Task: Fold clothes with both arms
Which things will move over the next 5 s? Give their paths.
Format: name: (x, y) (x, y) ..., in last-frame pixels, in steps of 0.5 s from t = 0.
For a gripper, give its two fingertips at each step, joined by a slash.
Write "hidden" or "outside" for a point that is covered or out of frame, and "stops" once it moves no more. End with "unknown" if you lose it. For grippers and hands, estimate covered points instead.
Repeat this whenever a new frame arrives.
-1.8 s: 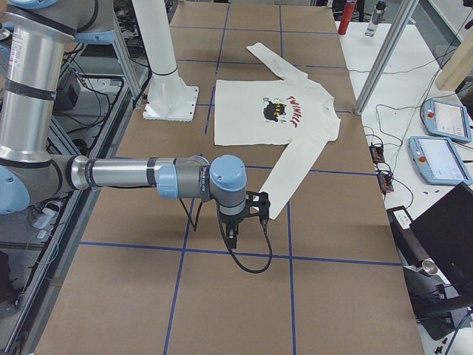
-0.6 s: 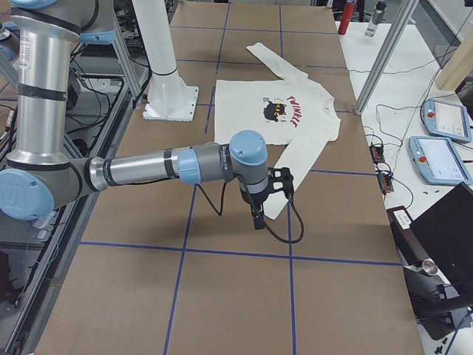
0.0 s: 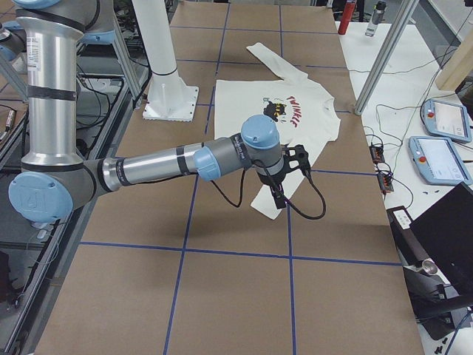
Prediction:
cream long-sleeved shirt: (279, 117) (279, 117) (279, 117) (279, 117) (279, 117) (279, 117) (279, 116) (279, 115) (279, 113) (279, 110) (277, 107)
robot's right gripper: (275, 181)/(282, 206) (275, 171)/(278, 193) (275, 196)/(277, 216) (272, 206)/(272, 218) (273, 210)/(274, 222) (275, 213)/(275, 220) (278, 204)/(278, 205) (287, 159)/(287, 159) (303, 110)/(303, 110) (315, 77)/(315, 77) (302, 71)/(302, 71)

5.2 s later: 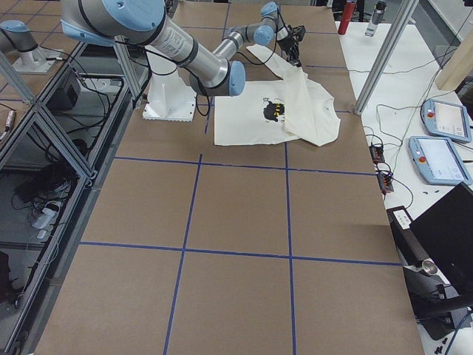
robot's left gripper: outside outside outside outside outside (268, 13)/(262, 18) (260, 28)/(252, 33) (256, 37)/(248, 43) (255, 42)/(248, 48) (255, 45)/(247, 51) (253, 48)/(251, 50)
robot's right gripper: (300, 67)/(300, 68) (299, 60)/(298, 61) (302, 52)/(300, 61) (313, 49)/(313, 60) (308, 86)/(315, 100) (291, 133)/(301, 150) (279, 158)/(288, 177) stops

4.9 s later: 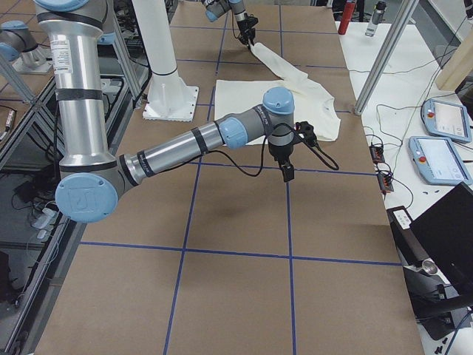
robot's left gripper: (254, 47)/(250, 50) (253, 48)/(253, 49) (275, 50)/(275, 50) (295, 57)/(295, 58) (311, 75)/(311, 75) (298, 101)/(298, 101) (292, 110)/(291, 111) (294, 103)/(290, 110) (298, 80)/(292, 88) (296, 51)/(287, 59) (292, 39)/(284, 47)
robot's right gripper: (278, 161)/(287, 180) (278, 161)/(287, 181) (278, 162)/(287, 182) (278, 163)/(287, 182) (278, 162)/(287, 182) (279, 163)/(288, 182) (279, 163)/(288, 182) (280, 161)/(289, 181) (288, 140)/(295, 159) (289, 109)/(293, 124) (290, 101)/(293, 113)

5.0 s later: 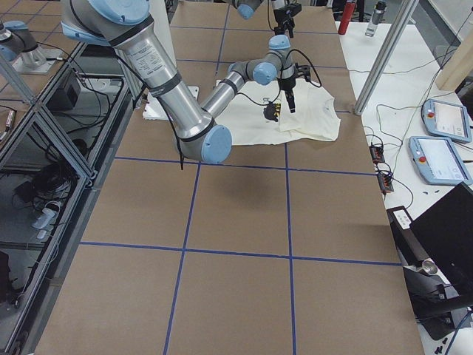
robot's left gripper: (292, 39)/(284, 47) (291, 39)/(284, 46) (291, 38)/(284, 44) (291, 38)/(284, 43) (291, 38)/(284, 43) (291, 38)/(284, 44) (291, 38)/(284, 44) (291, 38)/(284, 44) (291, 38)/(284, 43) (284, 39)/(279, 43) (258, 48)/(255, 51)
robot's right gripper: (290, 101)/(293, 112) (293, 106)/(295, 116) (295, 117)/(297, 126) (288, 118)/(291, 126) (285, 121)/(290, 128) (284, 124)/(289, 130) (283, 126)/(289, 132) (293, 135)/(298, 139) (295, 132)/(301, 139) (277, 110)/(275, 125) (252, 114)/(246, 132)

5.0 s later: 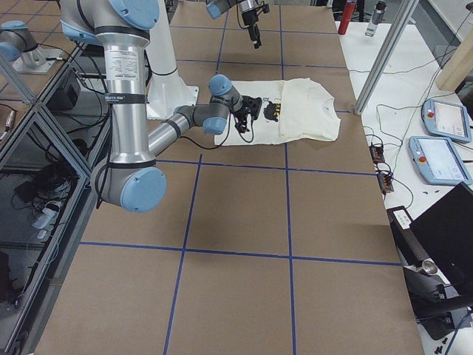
robot's left gripper: (257, 49)/(254, 51) (235, 64)/(237, 66) (225, 75)/(227, 76) (221, 79)/(223, 81) stops
robot's right gripper: (251, 115)/(245, 132) (244, 120)/(236, 137) (242, 118)/(233, 135) stops

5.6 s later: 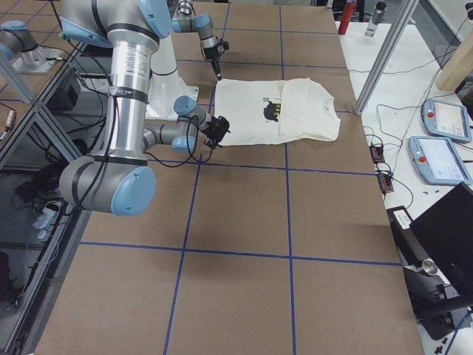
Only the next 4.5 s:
cream long-sleeved shirt: (275, 112) (275, 112) (275, 112) (275, 112) (274, 111) (273, 109) (268, 105) (262, 102) (265, 103) (271, 106)
robot's left gripper: (221, 81)/(221, 81) (222, 80)/(222, 80) (222, 80)/(222, 80) (222, 80)/(222, 80) (222, 80)/(222, 80) (220, 72)/(220, 72) (215, 41)/(215, 41) (228, 35)/(228, 35) (254, 43)/(254, 43) (273, 55)/(273, 56)
robot's right gripper: (230, 133)/(222, 147) (221, 138)/(215, 148) (221, 138)/(215, 148) (221, 140)/(216, 147) (219, 143)/(219, 144) (222, 133)/(222, 134) (214, 105)/(214, 106) (223, 98)/(223, 99) (267, 100)/(267, 100) (296, 108)/(296, 109)

